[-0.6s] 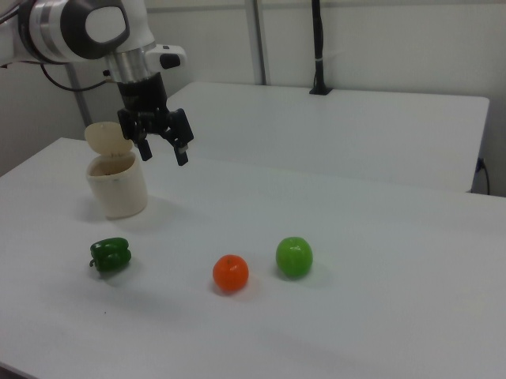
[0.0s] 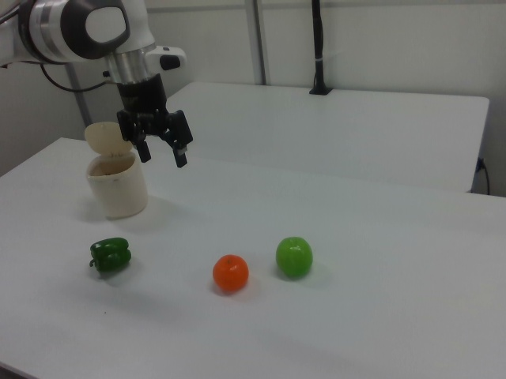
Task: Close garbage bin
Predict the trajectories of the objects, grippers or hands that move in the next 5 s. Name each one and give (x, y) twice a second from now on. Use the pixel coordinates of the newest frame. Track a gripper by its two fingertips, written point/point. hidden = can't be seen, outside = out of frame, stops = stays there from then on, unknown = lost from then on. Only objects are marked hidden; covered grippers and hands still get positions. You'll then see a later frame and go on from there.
gripper: (182, 165)/(150, 161) (183, 165)/(150, 161) (179, 168)/(155, 165) (168, 169)/(167, 169) (168, 159)/(168, 159) (146, 133)/(146, 133) (133, 114)/(132, 114) (113, 110)/(113, 110) (104, 111)/(104, 111) (105, 116)/(105, 116) (107, 123)/(106, 123)

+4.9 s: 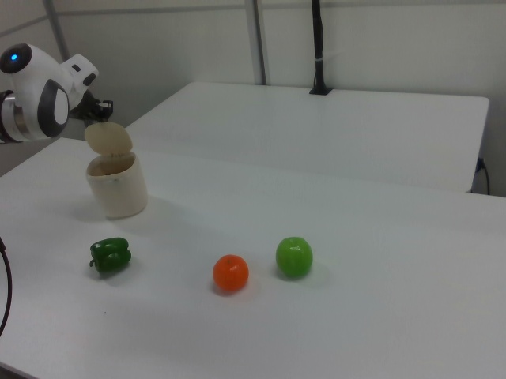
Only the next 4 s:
cream garbage bin lid: (109, 139) (110, 147) (110, 156) (111, 161) stops
gripper: (106, 121)/(106, 121) (107, 138)/(107, 138) (107, 154)/(107, 154) (109, 169)/(109, 169) (109, 170)/(109, 170) (114, 167)/(114, 167) (142, 159)/(142, 159) (171, 166)/(170, 166) (175, 177)/(164, 174)

